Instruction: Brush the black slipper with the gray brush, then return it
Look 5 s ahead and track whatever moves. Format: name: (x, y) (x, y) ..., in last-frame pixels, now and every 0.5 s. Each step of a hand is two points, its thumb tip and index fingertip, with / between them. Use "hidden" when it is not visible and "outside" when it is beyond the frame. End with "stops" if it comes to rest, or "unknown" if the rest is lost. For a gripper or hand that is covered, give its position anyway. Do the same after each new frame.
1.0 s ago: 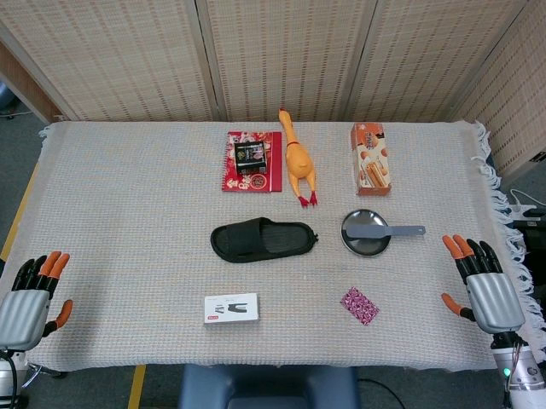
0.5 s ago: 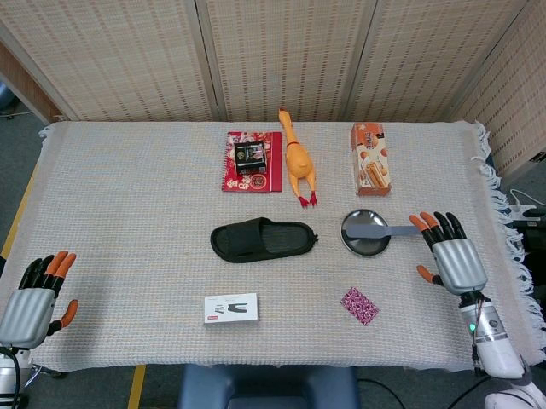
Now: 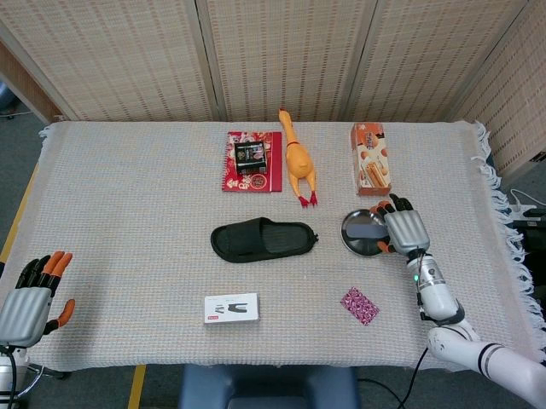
gray brush: (384, 231) (384, 231) (384, 231) (383, 230) (364, 226) (326, 220) (296, 222) (301, 223) (304, 222) (299, 228) (301, 228)
right robot hand: (379, 243)/(371, 210) (370, 242)/(363, 215) (368, 242)/(365, 217) (366, 239)/(366, 215) (348, 236)/(345, 213) (311, 233)/(304, 211) (281, 235)/(272, 214) (287, 237)/(278, 215) (288, 236)/(276, 212) (282, 243)/(270, 219) (283, 243)/(272, 219)

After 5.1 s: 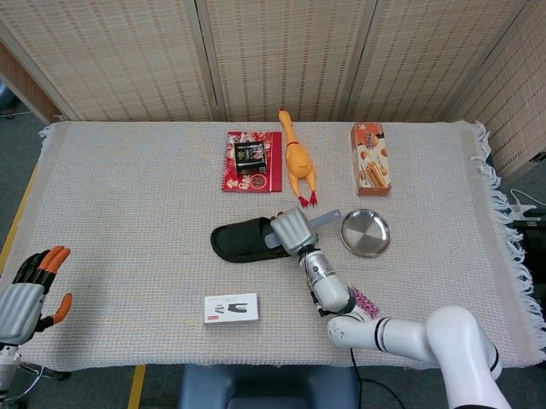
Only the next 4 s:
gray brush: (301, 228) (309, 224) (300, 228) (311, 219) (354, 221) (391, 230) (389, 230) (380, 224) (375, 220)
left robot hand: (69, 295)/(68, 250) (70, 296)/(69, 251) (71, 297)/(71, 251) (70, 297)/(70, 251) (75, 299)/(76, 253) (82, 299)/(85, 255) (84, 300)/(90, 257) (83, 300)/(91, 258) (79, 298)/(85, 255)
right robot hand: (283, 243)/(272, 219) (290, 239)/(280, 215) (282, 241)/(271, 216) (294, 233)/(283, 208) (338, 234)/(330, 209) (373, 240)/(368, 214) (372, 240)/(366, 214) (375, 239)/(365, 202) (399, 247)/(389, 201)

